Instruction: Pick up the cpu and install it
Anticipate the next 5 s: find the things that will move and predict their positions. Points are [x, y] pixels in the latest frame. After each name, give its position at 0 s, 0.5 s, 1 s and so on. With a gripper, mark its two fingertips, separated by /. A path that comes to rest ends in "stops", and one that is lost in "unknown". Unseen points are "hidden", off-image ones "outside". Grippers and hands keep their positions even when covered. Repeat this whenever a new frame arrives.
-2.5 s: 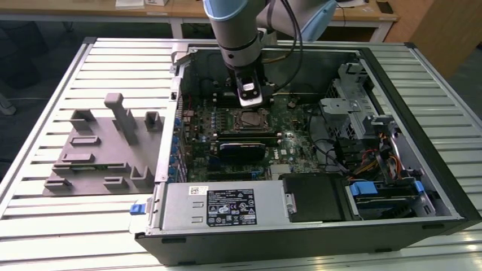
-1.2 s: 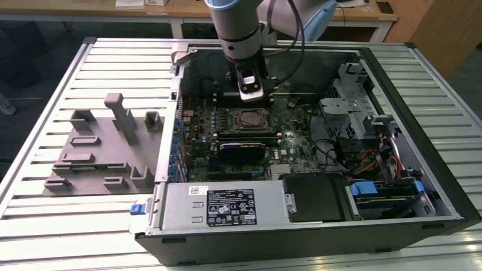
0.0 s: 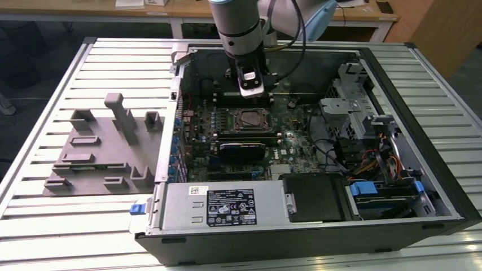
gripper: [257, 100]/[257, 100] [255, 102]/[255, 102] [253, 105]/[252, 105] [251, 109]/[251, 109] [249, 113]/[249, 113] [248, 114]/[248, 114] [249, 114]/[249, 114] [253, 114]/[252, 114] stops

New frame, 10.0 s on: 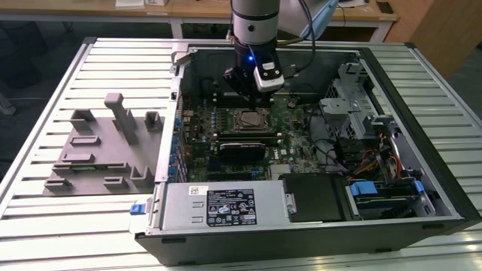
gripper: [253, 108]/[253, 108] [254, 109]/[253, 109] [254, 110]/[253, 110] [254, 111]/[254, 111] [254, 113]/[254, 113] [254, 115]/[254, 115] [255, 118]/[254, 118] [255, 121]/[254, 121] [255, 122]/[254, 122] stops

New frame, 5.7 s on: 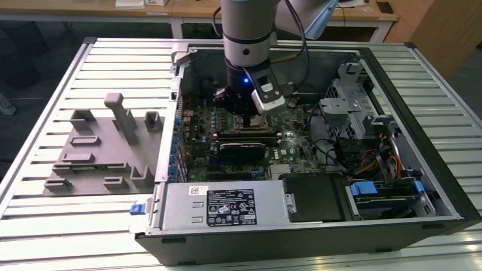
gripper: [246, 125]/[246, 125] [243, 126]/[243, 126] [241, 126]/[241, 126] [241, 126]/[240, 126] [240, 127]/[240, 127] [240, 127]/[239, 127] [239, 127]/[239, 127] [238, 127]/[238, 127] [237, 128]/[237, 128] stops

